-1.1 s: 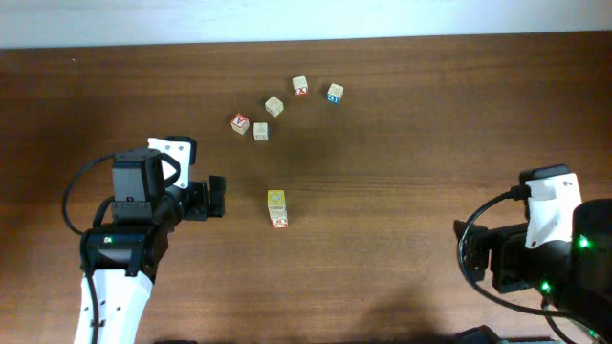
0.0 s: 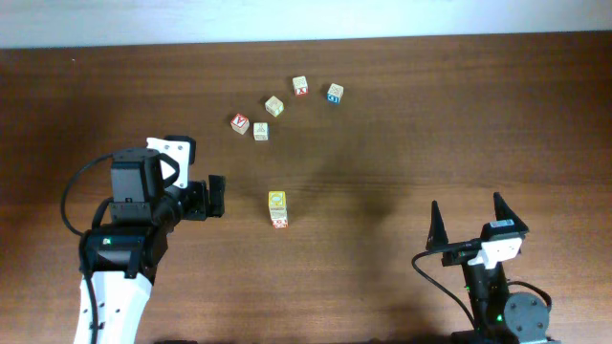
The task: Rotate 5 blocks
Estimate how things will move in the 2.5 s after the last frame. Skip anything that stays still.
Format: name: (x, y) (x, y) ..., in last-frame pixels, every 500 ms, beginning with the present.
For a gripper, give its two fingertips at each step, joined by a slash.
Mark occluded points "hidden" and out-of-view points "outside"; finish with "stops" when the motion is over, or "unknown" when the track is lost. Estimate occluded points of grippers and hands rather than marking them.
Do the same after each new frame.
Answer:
robot's left gripper: (174, 177)/(224, 180) (174, 176)/(224, 180) (166, 195)/(219, 200) (168, 213)/(220, 218) (151, 203)/(209, 208) (162, 215)/(215, 219)
robot's right gripper: (436, 201)/(492, 193) (419, 213)/(468, 203) stops

